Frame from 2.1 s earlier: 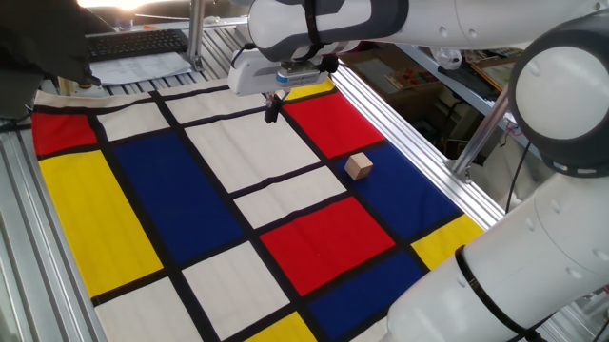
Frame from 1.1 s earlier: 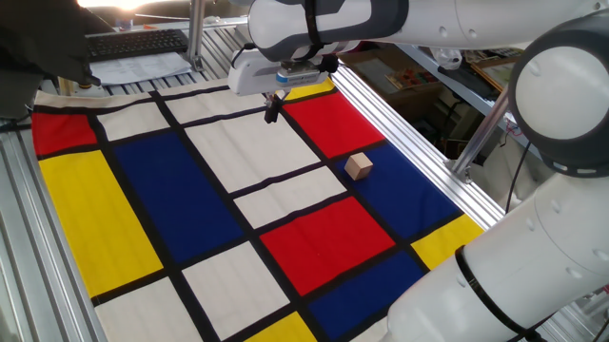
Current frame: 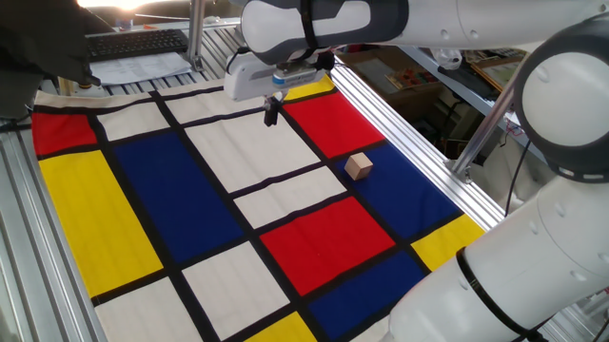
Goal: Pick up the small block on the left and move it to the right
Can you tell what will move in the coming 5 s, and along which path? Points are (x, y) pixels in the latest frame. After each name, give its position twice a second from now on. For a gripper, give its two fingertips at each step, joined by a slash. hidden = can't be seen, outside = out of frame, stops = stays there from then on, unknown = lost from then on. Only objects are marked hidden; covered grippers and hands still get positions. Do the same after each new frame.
robot gripper with black fingertips: (268, 124)/(274, 123) (272, 124)/(278, 122) (277, 122)/(282, 121) (281, 122)/(285, 120) (304, 127)/(309, 125) (327, 132)/(332, 131) (334, 136)/(340, 135) (332, 138)/(338, 136) (333, 138)/(342, 135) (335, 139)/(348, 134) (337, 139)/(354, 133)

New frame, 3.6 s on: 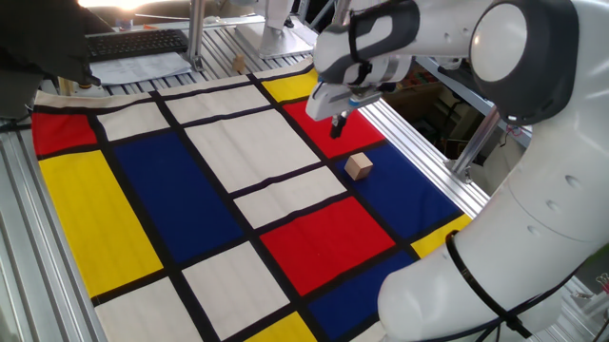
robot gripper with black fingertips: (332, 138)/(338, 136) (334, 138)/(344, 135) (336, 139)/(349, 134) (337, 139)/(355, 133) (339, 140)/(361, 132) (341, 140)/(367, 131) (341, 142)/(369, 131) (341, 144)/(368, 133) (342, 146)/(370, 137) (346, 152)/(373, 142) (350, 158)/(376, 146)

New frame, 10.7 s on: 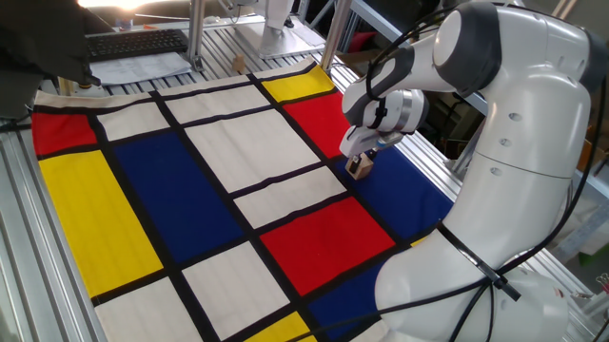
small wooden cube: (359, 166) (355, 164) (351, 161) (345, 160) (335, 166) (332, 168) (333, 168) (332, 168) (331, 169) (317, 173) (301, 181)
robot gripper with black fingertips: (351, 172)/(366, 165) (347, 169)/(363, 163) (342, 167)/(359, 160) (337, 166)/(354, 159) (326, 172)/(344, 164) (322, 174)/(341, 166) (324, 175)/(342, 167) (324, 176)/(342, 167) (323, 176)/(341, 167) (309, 180)/(327, 170) (292, 188)/(311, 178)

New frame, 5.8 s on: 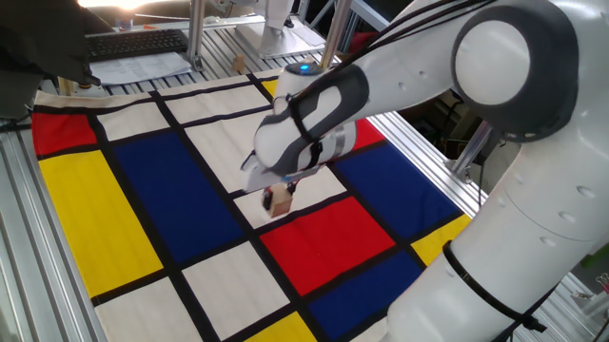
small wooden cube: (277, 200) (269, 211) (263, 219) stops
robot gripper with black fingertips: (266, 208)/(287, 198) (251, 226)/(275, 215) (251, 226)/(275, 215) (252, 227)/(275, 215) (252, 230)/(276, 217) stops

